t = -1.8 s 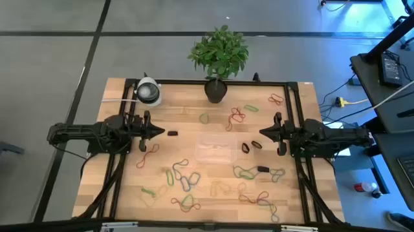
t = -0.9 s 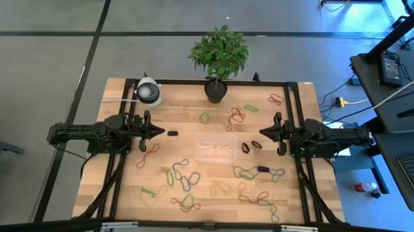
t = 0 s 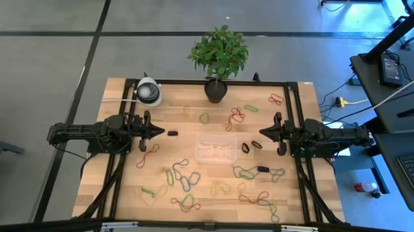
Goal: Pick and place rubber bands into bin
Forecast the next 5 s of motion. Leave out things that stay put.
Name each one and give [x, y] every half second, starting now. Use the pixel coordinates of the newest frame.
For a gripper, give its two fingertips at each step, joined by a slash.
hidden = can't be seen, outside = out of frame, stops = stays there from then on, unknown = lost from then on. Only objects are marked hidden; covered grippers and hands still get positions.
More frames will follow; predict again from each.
robot's left gripper: [165, 131]/[165, 131] [165, 131]/[165, 131] [165, 131]/[165, 131] [165, 128]/[165, 128] [165, 123]/[165, 124] [158, 118]/[158, 118] [173, 121]/[173, 121] [157, 131]/[157, 132] [149, 140]/[152, 144] [146, 147]/[149, 152] [149, 150]/[149, 150]

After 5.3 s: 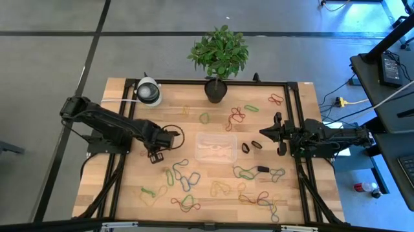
red rubber band: [150, 151] hidden hidden [214, 156] stops
robot's left gripper: [155, 148]/[155, 148] [187, 138]/[187, 138] [219, 146]/[219, 146] [216, 148]/[217, 151] [217, 141]/[219, 145] [207, 137]/[207, 137] [187, 139]/[187, 139] [172, 129]/[172, 129] [167, 127]/[167, 127] stops
robot's right gripper: [260, 132]/[260, 131] [260, 132]/[260, 131] [260, 132]/[260, 131] [260, 132]/[260, 131] [260, 132]/[260, 131] [260, 132]/[260, 131] [261, 129]/[261, 128] [257, 123]/[257, 123] [261, 140]/[264, 138] [259, 148]/[262, 146] [257, 138]/[257, 138]

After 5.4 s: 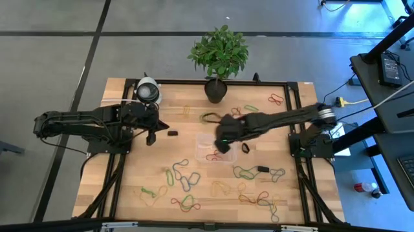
robot's left gripper: [169, 127]/[169, 127] [169, 127]/[169, 127] [169, 127]/[169, 128] [169, 127]/[169, 128] [172, 129]/[172, 129] [172, 149]/[172, 149] [162, 177]/[165, 180] [159, 190]/[162, 192] [158, 191]/[158, 191] [160, 192]/[160, 192] [159, 187]/[162, 189]
robot's right gripper: [226, 135]/[226, 135] [216, 147]/[217, 146] [214, 150]/[217, 146] [223, 137]/[224, 136] [250, 136]/[250, 136] [257, 135]/[257, 135] [258, 137]/[258, 137] stops

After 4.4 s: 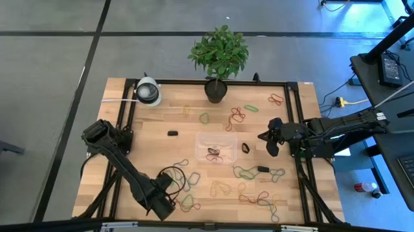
robot's left gripper: [159, 194]/[159, 194] [160, 188]/[162, 190] [159, 189]/[161, 191] [159, 186]/[159, 186] [168, 182]/[168, 182] [191, 149]/[191, 149] [218, 133]/[218, 133] [218, 146]/[218, 146] [219, 150]/[220, 153] [216, 142]/[216, 144] [193, 137]/[193, 137]

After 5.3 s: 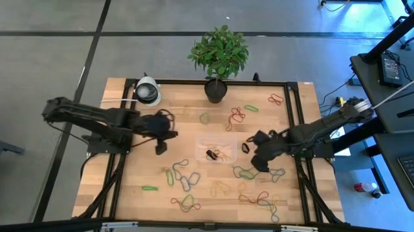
green rubber band: [246, 174] hidden hidden hidden hidden hidden hidden [216, 153] stops
robot's left gripper: [176, 136]/[176, 136] [168, 135]/[168, 135] [167, 138]/[167, 138] [167, 139]/[167, 140] [167, 139]/[167, 139] [167, 139]/[167, 139] [167, 139]/[167, 139] [168, 138]/[168, 139] [171, 133]/[171, 134] [171, 120]/[174, 126] [168, 128]/[171, 135]
robot's right gripper: [255, 154]/[255, 154] [252, 173]/[256, 170] [251, 176]/[254, 174] [256, 172]/[256, 172] [228, 142]/[228, 142] [217, 149]/[217, 149] [217, 152]/[222, 149] [224, 143]/[227, 140] [255, 143]/[256, 142] [266, 144]/[266, 144] [266, 144]/[266, 144]

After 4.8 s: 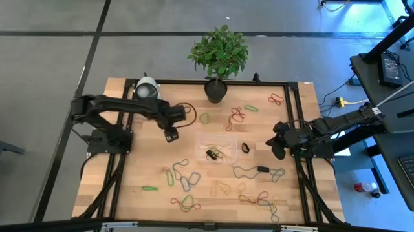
robot's left gripper: [169, 125]/[172, 132] [172, 132]/[175, 139] [172, 136]/[172, 137] [184, 127]/[184, 127] [207, 142]/[207, 142] [206, 148]/[207, 151] [205, 142]/[208, 148] [184, 130]/[184, 130] [164, 134]/[164, 134] [164, 130]/[164, 130] [164, 130]/[164, 130]
robot's right gripper: [266, 144]/[266, 144] [266, 144]/[266, 144] [266, 144]/[266, 144] [266, 144]/[266, 144] [266, 144]/[266, 144] [266, 144]/[266, 144] [265, 144]/[266, 144] [262, 142]/[262, 142] [250, 122]/[250, 122] [238, 108]/[239, 107] [237, 110]/[242, 108]

